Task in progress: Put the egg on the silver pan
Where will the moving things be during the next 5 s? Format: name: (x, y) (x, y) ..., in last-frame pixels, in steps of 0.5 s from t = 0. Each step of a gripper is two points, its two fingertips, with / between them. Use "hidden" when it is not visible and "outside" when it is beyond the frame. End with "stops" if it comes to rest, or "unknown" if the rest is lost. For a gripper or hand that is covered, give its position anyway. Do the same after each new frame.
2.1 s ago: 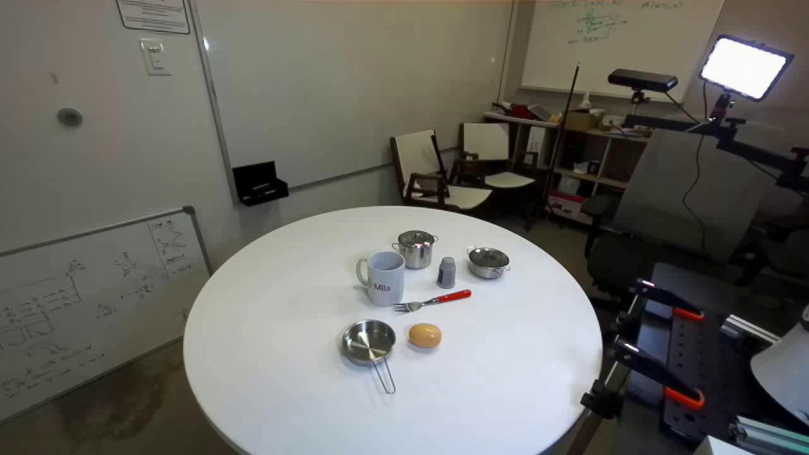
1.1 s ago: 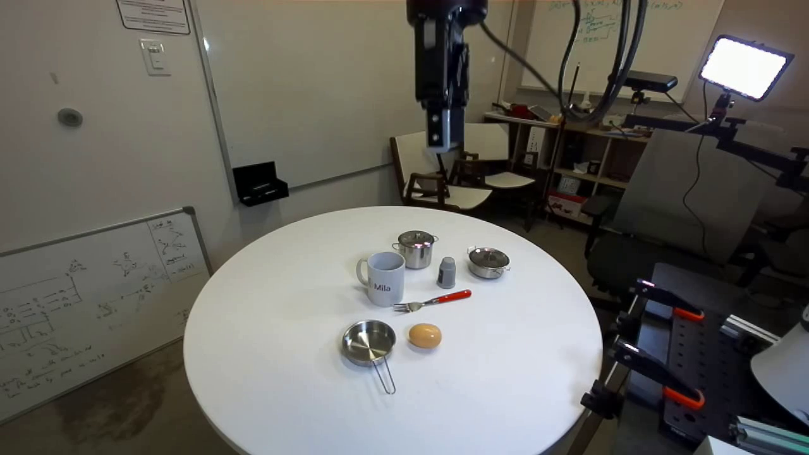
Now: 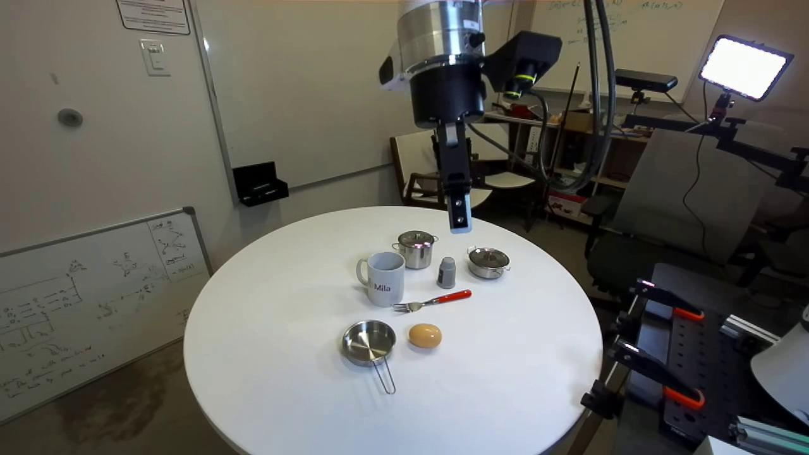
gripper: (458, 220)/(460, 234) (447, 273)/(446, 297) (446, 291)/(441, 315) (453, 290)/(444, 316) (450, 304)/(440, 333) (434, 306)/(426, 335) (426, 315)/(419, 345) (419, 323)/(413, 355) (418, 323)/(414, 355) (421, 311)/(418, 343) (428, 307)/(426, 337)

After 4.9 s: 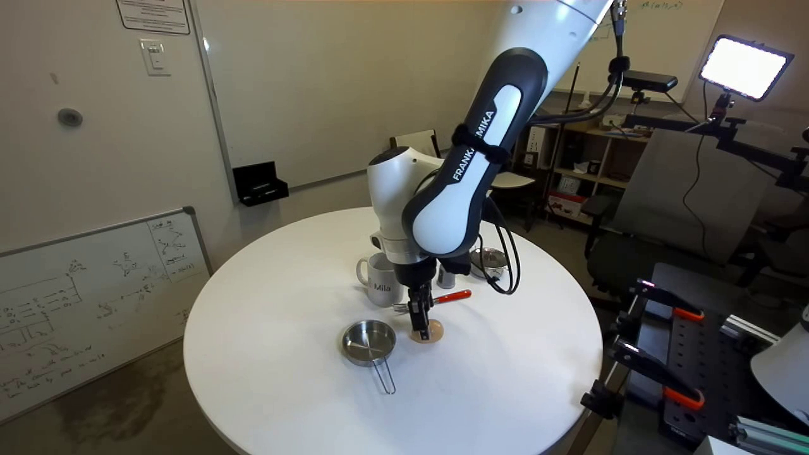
brown egg: (427, 331) (427, 331) (427, 327) (423, 318) (410, 305) (393, 309) (377, 325) (369, 335) (367, 340) (364, 341) (361, 335)
gripper: (428, 306)/(426, 336) (430, 314)/(429, 343) (430, 323)/(430, 339) (427, 315)/(426, 331) (412, 297)/(411, 313) (392, 308)/(393, 324) (376, 322)/(378, 339) (370, 332)/(372, 349) (369, 339)/(371, 355) (368, 339)/(370, 356) (366, 325)/(368, 352)

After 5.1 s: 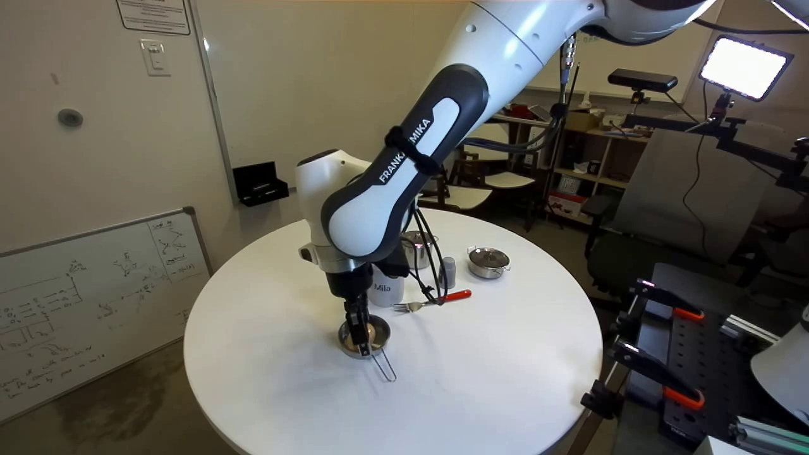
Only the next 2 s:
gripper: (366, 323)/(367, 352) (366, 319)/(367, 340) (364, 301)/(364, 325) (365, 289)/(364, 314) (355, 272)/(353, 299)

